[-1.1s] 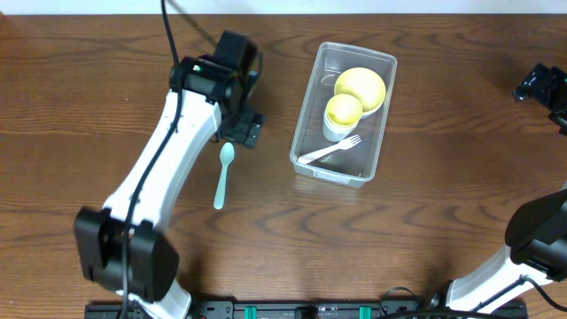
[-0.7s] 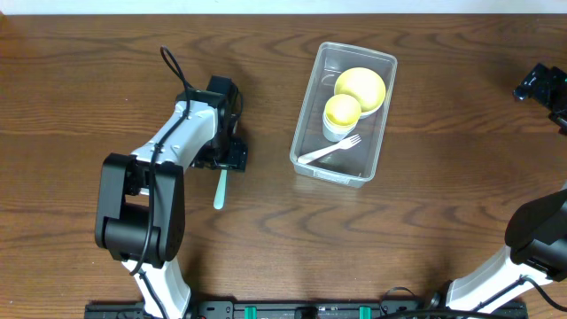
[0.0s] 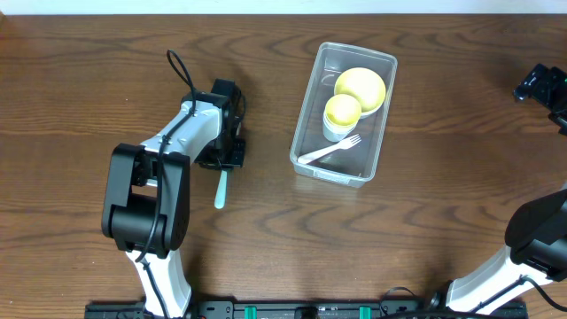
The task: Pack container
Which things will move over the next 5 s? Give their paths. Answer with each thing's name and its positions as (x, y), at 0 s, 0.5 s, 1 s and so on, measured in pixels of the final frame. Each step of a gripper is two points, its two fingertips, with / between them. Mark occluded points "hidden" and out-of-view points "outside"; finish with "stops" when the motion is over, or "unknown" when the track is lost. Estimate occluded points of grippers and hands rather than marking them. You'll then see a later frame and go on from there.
mint green plastic spoon: (223, 175) (250, 150) (316, 145) (337, 165) stops
robot's left gripper: (226, 169)/(228, 169) (242, 116)/(243, 117) (351, 133)/(352, 135) (347, 119)/(352, 163) (288, 111)/(318, 162) (191, 172)/(232, 227) (134, 207)/(186, 258) (122, 185)/(182, 203) (158, 193)/(206, 205) (169, 200)/(213, 212) (172, 202)/(216, 214)

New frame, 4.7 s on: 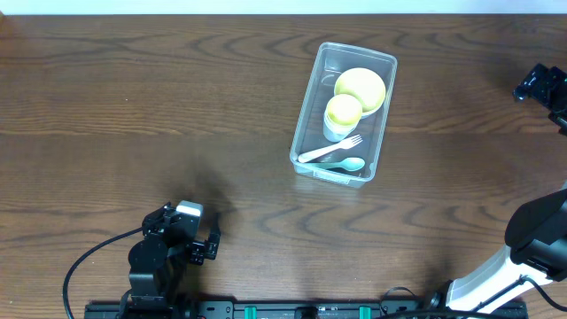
robot's right gripper: (529, 102)/outside (529, 102)/outside (528, 101)/outside (456, 72)/(516, 89) (439, 85)/(504, 83) (436, 160)/(493, 160) (426, 191)/(476, 194) (422, 191)/(471, 194) stops

